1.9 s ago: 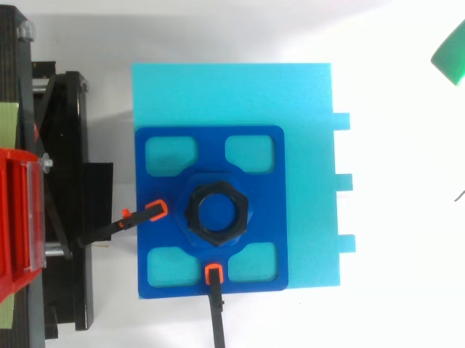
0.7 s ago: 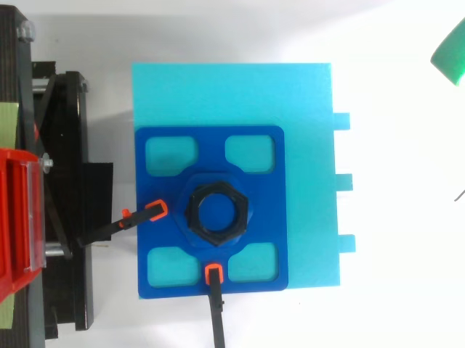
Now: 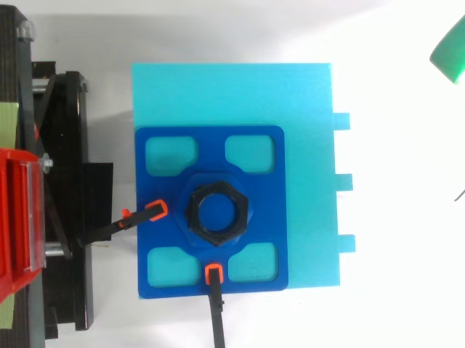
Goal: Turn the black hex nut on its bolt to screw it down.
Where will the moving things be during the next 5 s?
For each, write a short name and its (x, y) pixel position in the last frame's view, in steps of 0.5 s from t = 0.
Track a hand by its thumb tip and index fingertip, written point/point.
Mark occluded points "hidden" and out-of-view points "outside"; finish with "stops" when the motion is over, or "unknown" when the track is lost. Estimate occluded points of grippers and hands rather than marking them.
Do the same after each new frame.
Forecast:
five-fingered robot hand: (464, 187)/(450, 77) (464, 196)/(446, 86) (464, 283)/(294, 168) (382, 303)/(236, 200) (299, 324)/(177, 231) (255, 338)/(151, 253) (228, 333)/(148, 255) (220, 334)/(158, 251) (220, 328)/(164, 246) (221, 322)/(170, 241) (225, 308)/(175, 224)

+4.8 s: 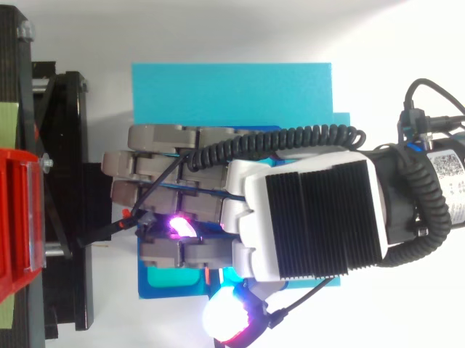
five-fingered robot hand: (222, 319)/(173, 238) (229, 292)/(177, 202) (233, 275)/(176, 178) (221, 301)/(156, 200) (209, 326)/(135, 222) (207, 331)/(148, 234) (206, 333)/(156, 240) (206, 333)/(158, 240) (209, 330)/(162, 238) (220, 319)/(171, 228) (232, 293)/(173, 206)

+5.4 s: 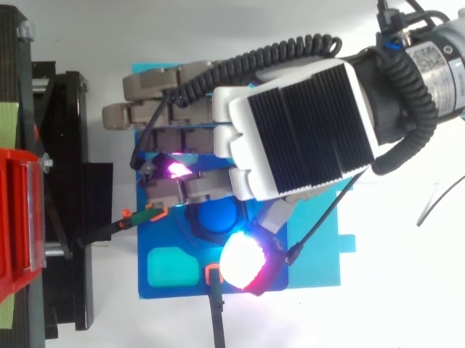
five-fingered robot hand: (240, 265)/(176, 181) (242, 249)/(173, 164) (227, 294)/(147, 204) (226, 307)/(157, 220) (225, 320)/(167, 236) (225, 289)/(169, 223) (234, 274)/(170, 212) (239, 275)/(158, 212) (244, 298)/(157, 220) (251, 313)/(166, 220) (259, 287)/(173, 198)

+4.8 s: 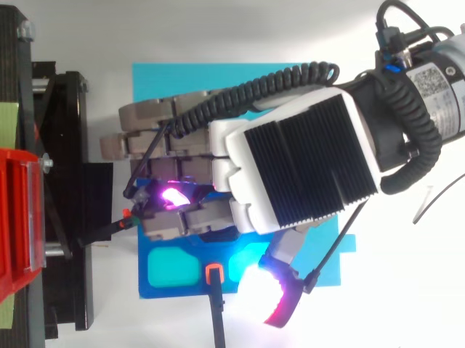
five-fingered robot hand: (257, 297)/(171, 207) (262, 273)/(176, 184) (246, 289)/(153, 223) (236, 287)/(149, 239) (233, 275)/(152, 234) (237, 260)/(165, 217) (236, 258)/(163, 215) (234, 260)/(156, 218) (230, 271)/(139, 228) (287, 262)/(183, 202) (379, 230)/(265, 151)

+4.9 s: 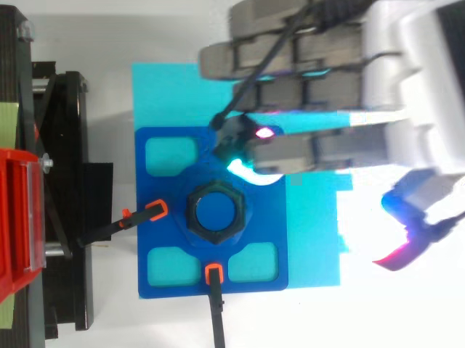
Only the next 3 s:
five-fingered robot hand: (367, 238)/(251, 162) (428, 198)/(320, 104) (464, 171)/(362, 66) (464, 167)/(365, 61) stops

